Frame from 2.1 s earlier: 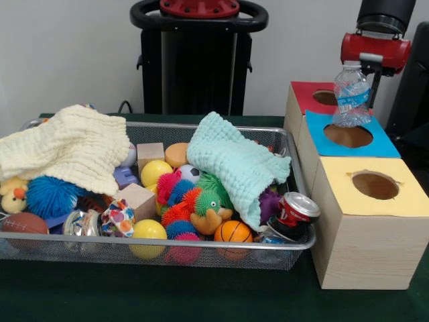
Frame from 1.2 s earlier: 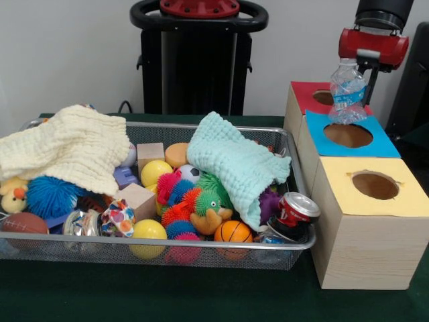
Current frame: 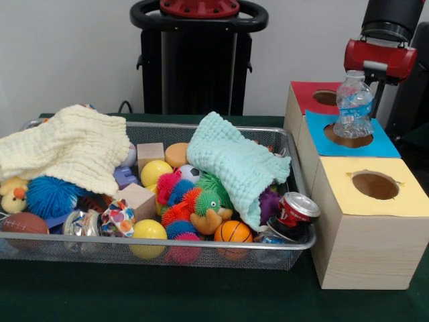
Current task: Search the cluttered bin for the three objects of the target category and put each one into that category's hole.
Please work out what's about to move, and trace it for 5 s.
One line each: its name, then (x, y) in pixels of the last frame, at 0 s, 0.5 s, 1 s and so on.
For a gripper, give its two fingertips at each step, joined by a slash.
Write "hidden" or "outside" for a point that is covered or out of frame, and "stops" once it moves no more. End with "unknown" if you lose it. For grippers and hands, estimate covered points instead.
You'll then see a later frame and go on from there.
clear plastic bottle with blue label: (354, 107) (332, 123) (300, 156) (281, 182) (286, 180) stops
gripper: (360, 115)/(360, 115) (361, 122)/(337, 115) (358, 118)/(330, 111) (366, 113)/(338, 107) (354, 113)/(326, 107) (309, 114)/(281, 108) (305, 115)/(277, 109) (307, 123)/(279, 116) (302, 130)/(273, 124) (277, 141)/(249, 133) (268, 157)/(242, 149)

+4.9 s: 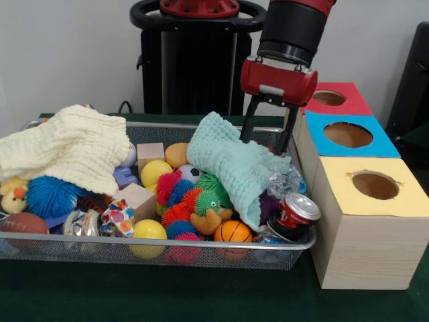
gripper: (271, 147)/(244, 139) (275, 166)/(249, 157) (284, 169)/(257, 161) (281, 169)/(255, 161) (290, 176)/(263, 169) (301, 179)/(279, 174) (295, 182)/(295, 182) (281, 185)/(281, 185) (306, 192)/(277, 187) (311, 192)/(282, 188) (309, 189)/(280, 185)

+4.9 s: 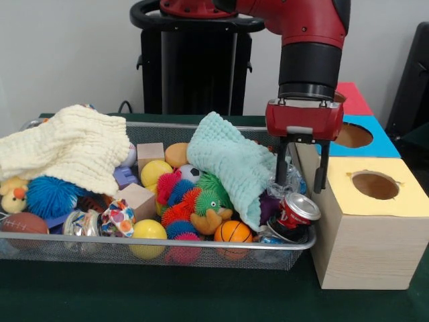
gripper: (309, 188)/(280, 184) (302, 182)/(273, 179) (297, 179)/(270, 176) (302, 184)/(274, 181) (301, 185)/(274, 182) (276, 184)/(276, 184) (276, 186)/(276, 186) (294, 177)/(294, 177) (309, 160)/(309, 160) (303, 159)/(303, 159) (293, 163)/(265, 159)

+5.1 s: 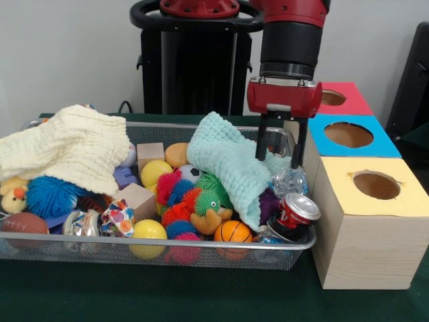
clear plastic bottle with blue label: (289, 181) (288, 180) (287, 180) (287, 181) (288, 182) (289, 181) (289, 181) (288, 181) (288, 181) (289, 174) (285, 165)
gripper: (287, 164)/(260, 159) (273, 166)/(247, 161) (274, 173)/(249, 168) (284, 179)/(259, 175) (291, 182)/(266, 178) (296, 182)/(270, 179) (297, 187)/(272, 185) (284, 190)/(280, 190) (284, 190)/(280, 190) (284, 180)/(283, 179) (281, 164)/(281, 164)

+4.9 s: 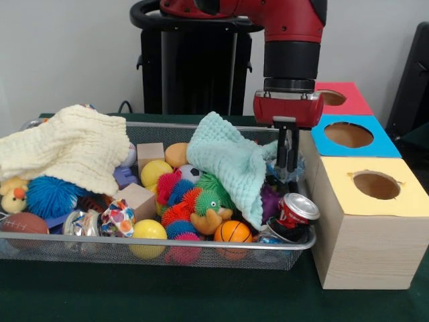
clear plastic bottle with blue label: (286, 166) (284, 162) (282, 168) (282, 170) (282, 170) (282, 170) (282, 172) (283, 177) (283, 181) stops
gripper: (282, 167)/(282, 167) (279, 157)/(279, 157) (279, 151)/(279, 151) (278, 144)/(278, 144) (289, 142)/(271, 139) (294, 144)/(268, 140) (289, 156)/(264, 151) (284, 166)/(260, 161) (276, 173)/(253, 167) (274, 181)/(250, 175) (275, 185)/(252, 179)

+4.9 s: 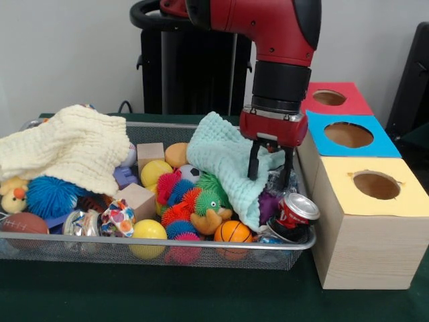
gripper: (274, 185)/(251, 179) (287, 185)/(264, 179) (302, 180)/(278, 175) (299, 179)/(275, 174) (285, 178)/(261, 173) (259, 170)/(235, 165) (250, 172)/(226, 166) (262, 182)/(240, 176) (260, 192)/(238, 186) (243, 191)/(243, 191) (234, 190)/(234, 190)

